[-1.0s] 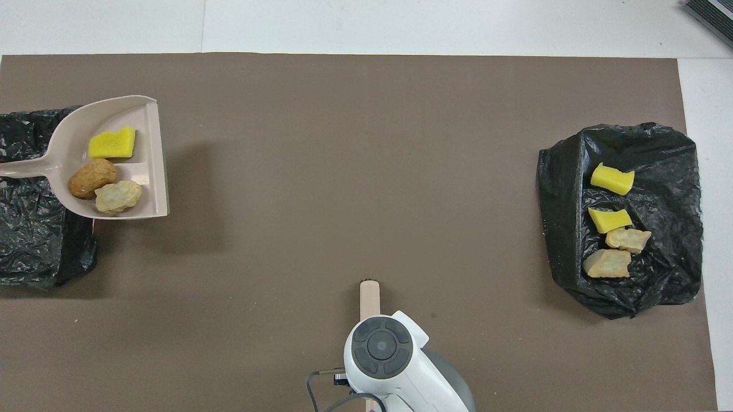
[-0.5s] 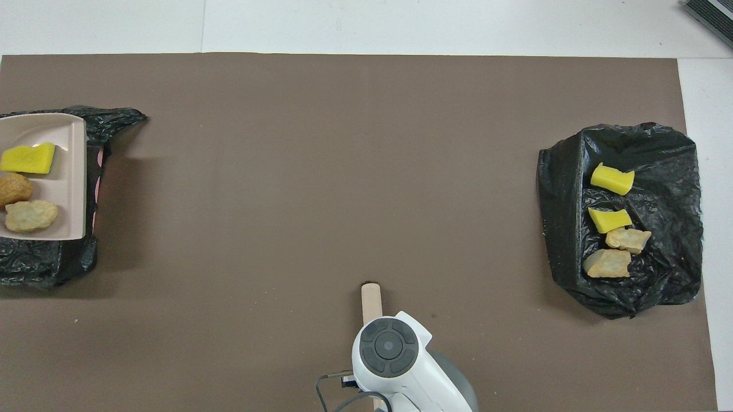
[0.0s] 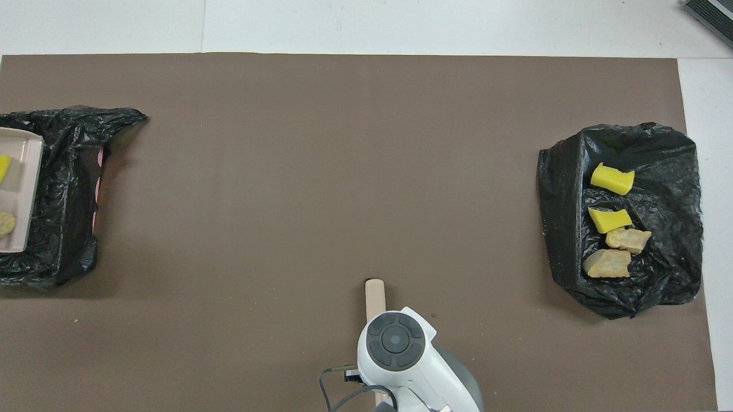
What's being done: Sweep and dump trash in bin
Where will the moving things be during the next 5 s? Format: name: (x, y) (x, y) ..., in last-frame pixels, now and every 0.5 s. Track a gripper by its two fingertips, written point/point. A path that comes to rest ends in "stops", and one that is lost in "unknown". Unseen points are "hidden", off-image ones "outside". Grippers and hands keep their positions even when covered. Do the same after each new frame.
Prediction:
beige dustpan: (11, 190) hidden hidden hidden hidden (97, 165) (148, 158) (189, 154) (249, 156) (324, 167) (368, 173)
brown food piece: hidden (6, 213) (4, 222) (2, 239) (2, 239) (2, 239) hidden hidden hidden (2, 239) (2, 239)
pale food piece: (2, 223) (26, 237) (30, 239) (37, 244) (37, 244) (37, 244) hidden hidden hidden (37, 244) (37, 244)
robot's left gripper: outside outside outside outside outside outside (80, 216)/(63, 206) (190, 222)/(172, 217) (279, 229)/(261, 227) (344, 226)/(329, 225) (375, 232)/(361, 231)
robot's right gripper: (387, 376)/(374, 377) (399, 358)/(355, 360) (420, 313)/(373, 313) (477, 272)/(433, 261) (536, 247)/(494, 226) (580, 236)/(538, 211) (630, 221)/(580, 198) (669, 209)/(613, 191) (681, 195)/(621, 185) (689, 182)/(630, 169) (683, 188)/(623, 178)

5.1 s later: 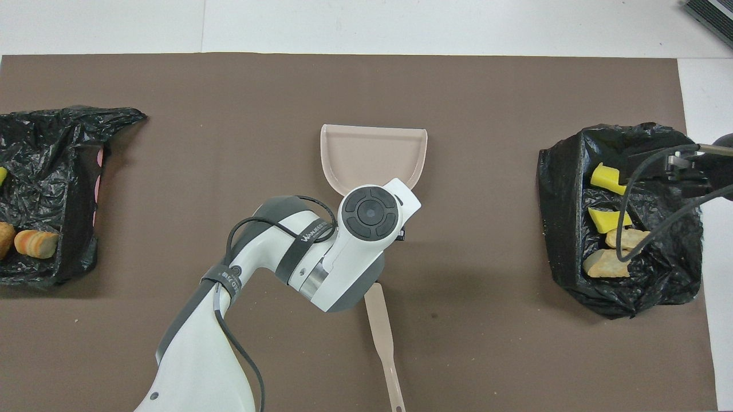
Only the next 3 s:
robot's left gripper: (373, 223)/(351, 223) (339, 197)/(295, 201) (252, 175)/(204, 176) (146, 176)/(93, 171) (90, 184)/(30, 178) (82, 199)/(21, 193) (82, 199)/(20, 193)
robot's right gripper: (684, 191)/(624, 181) (711, 189)/(648, 184) (711, 197)/(645, 199) (723, 203)/(657, 204) stops

